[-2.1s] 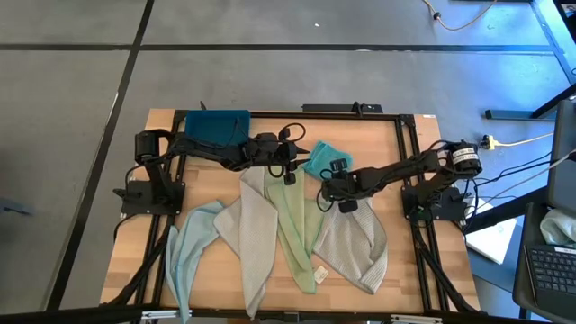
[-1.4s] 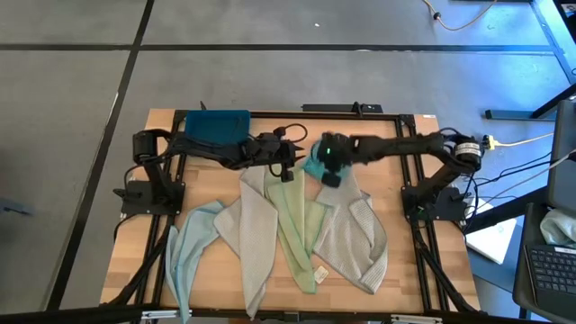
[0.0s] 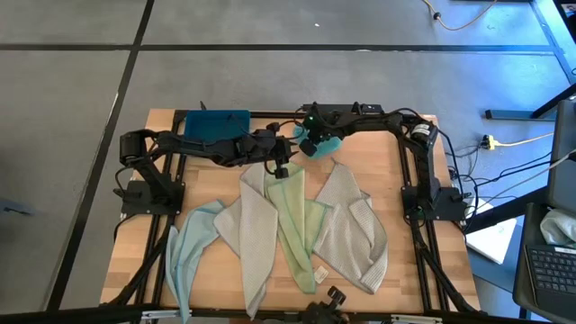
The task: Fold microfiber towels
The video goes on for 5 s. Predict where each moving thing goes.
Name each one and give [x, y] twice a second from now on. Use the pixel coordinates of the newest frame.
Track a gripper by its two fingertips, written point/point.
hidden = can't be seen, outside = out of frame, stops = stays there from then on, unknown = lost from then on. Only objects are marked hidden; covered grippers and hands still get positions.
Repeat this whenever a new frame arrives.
robot's left gripper: [297, 145]/[298, 151] [296, 146]/[297, 152] [296, 162]/[295, 168] [280, 178]/[279, 183] [279, 180]/[279, 187] [279, 185]/[279, 192] [280, 184]/[281, 191] [279, 187]/[279, 194] [280, 190]/[280, 191] [294, 187]/[294, 187] [314, 187]/[314, 187]
robot's right gripper: [310, 138]/[310, 137] [315, 136]/[319, 129] [328, 190]/[330, 184] [326, 205]/[326, 199] [326, 208]/[326, 201] [330, 212]/[330, 205] [331, 212]/[330, 205] [331, 212]/[331, 205] [331, 212]/[331, 205] [331, 211]/[330, 205] [339, 203]/[338, 197]

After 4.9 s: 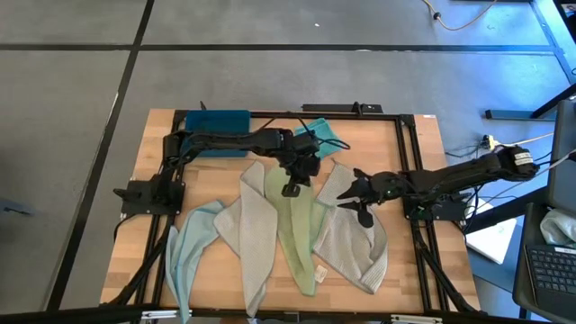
light green towel: [296, 221] [299, 222] [303, 222] [312, 219] [318, 211] [319, 207] [319, 206] [321, 202] [324, 196] [323, 192] [319, 176]
robot's left gripper: [310, 186]/[310, 186] [324, 186]/[324, 186] [337, 190]/[337, 190] [345, 180]/[345, 180] [346, 157]/[346, 158] [346, 157]/[346, 157] [344, 155]/[344, 155] [348, 147]/[348, 147] [345, 140]/[345, 140] [331, 138]/[331, 138] [296, 115]/[296, 115]
robot's right gripper: [338, 206]/[337, 199] [334, 192]/[335, 185] [343, 193]/[344, 182] [352, 190]/[354, 179] [350, 209]/[351, 199] [345, 205]/[346, 195] [345, 220]/[345, 211] [345, 231]/[344, 222] [344, 234]/[343, 228] [342, 229]/[342, 229] [333, 183]/[333, 183]

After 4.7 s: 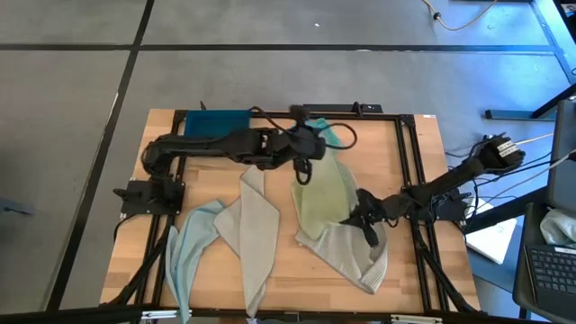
light green towel: [322, 191] [317, 166] [311, 141] [310, 148] [307, 185] [303, 194] [301, 177] [298, 162] [293, 166] [287, 159] [290, 162]
robot's left gripper: [317, 128]/[317, 128] [286, 116]/[286, 116] [274, 101]/[274, 101] [264, 115]/[264, 115] [260, 177]/[260, 177] [253, 198]/[253, 198] [257, 170]/[257, 170] [246, 142]/[246, 142] [232, 141]/[232, 141] [228, 124]/[228, 124] [229, 129]/[229, 129]
robot's right gripper: [338, 221]/[338, 220] [340, 159]/[340, 159] [351, 127]/[351, 127] [352, 148]/[352, 148] [357, 214]/[356, 214] [348, 213]/[348, 213] [352, 162]/[352, 162] [364, 151]/[364, 151] [362, 167]/[362, 167] [351, 157]/[351, 156] [348, 171]/[348, 170]

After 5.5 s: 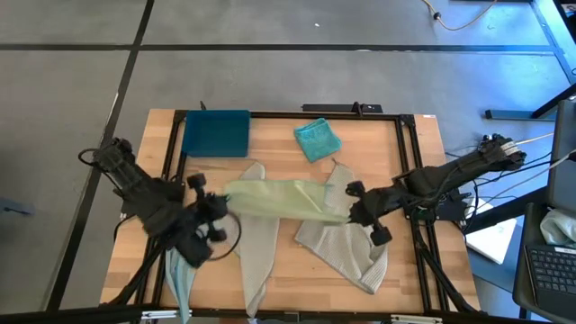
light green towel: [284, 200] [275, 212] [272, 219] [271, 222] [271, 222] [271, 223] [271, 225] [271, 226] [270, 226] [267, 227] [264, 227]
robot's left gripper: [229, 198]/[229, 198] [221, 231]/[221, 231] [220, 232]/[220, 232] [221, 235]/[221, 235] [223, 234]/[223, 234] [225, 233]/[225, 233] [224, 233]/[224, 233] [224, 233]/[224, 233] [224, 233]/[224, 233] [214, 243]/[214, 243] [202, 252]/[202, 252]
robot's right gripper: [347, 224]/[346, 224] [342, 248]/[341, 246] [334, 264]/[328, 252] [322, 269]/[320, 258] [314, 263]/[316, 256] [309, 273]/[311, 266] [309, 273]/[312, 267] [308, 274]/[310, 267] [309, 272]/[310, 269] [308, 272]/[308, 272] [305, 273]/[305, 272]

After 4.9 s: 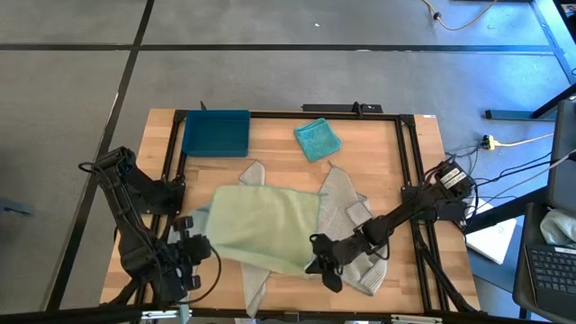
light green towel: [265, 228] [263, 224] [264, 215] [265, 211] [265, 209] [263, 207] [262, 207] [262, 207] [262, 208] [262, 210] [264, 212]
robot's left gripper: [205, 249]/[205, 249] [200, 245]/[200, 245] [204, 208]/[204, 208] [209, 190]/[209, 190] [214, 191]/[214, 191] [214, 185]/[214, 185] [216, 189]/[216, 192] [213, 207]/[215, 213] [211, 212]/[213, 218] stops
robot's right gripper: [306, 273]/[306, 273] [311, 244]/[311, 244] [321, 203]/[321, 203] [322, 189]/[322, 189] [321, 191]/[322, 188] [314, 198]/[319, 188] [313, 208]/[317, 199] [314, 233]/[314, 223] [310, 228]/[310, 218] [310, 228]/[310, 228] [314, 243]/[314, 242]

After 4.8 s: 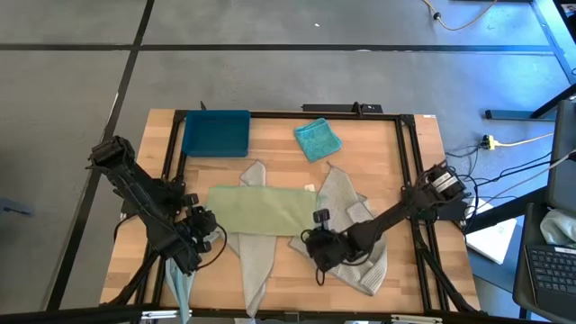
light green towel: [262, 211] [268, 215] [268, 215] [268, 215] [268, 215] [269, 216] [272, 218] [273, 218] stops
robot's left gripper: [211, 211]/[212, 218] [218, 227]/[218, 233] [216, 227]/[215, 234] [218, 221]/[217, 231] [217, 222]/[217, 227] [217, 220]/[217, 220] [218, 220]/[218, 220] [224, 219]/[224, 219] [228, 212]/[228, 213] [232, 215]/[232, 215] [235, 217]/[235, 217]
robot's right gripper: [309, 235]/[309, 234] [316, 245]/[315, 242] [314, 245]/[314, 242] [313, 245]/[312, 242] [312, 243]/[312, 242] [313, 250]/[313, 250] [310, 257]/[309, 248] [309, 256]/[308, 247] [288, 250]/[288, 240] [289, 242]/[290, 232] [290, 229]/[292, 220]

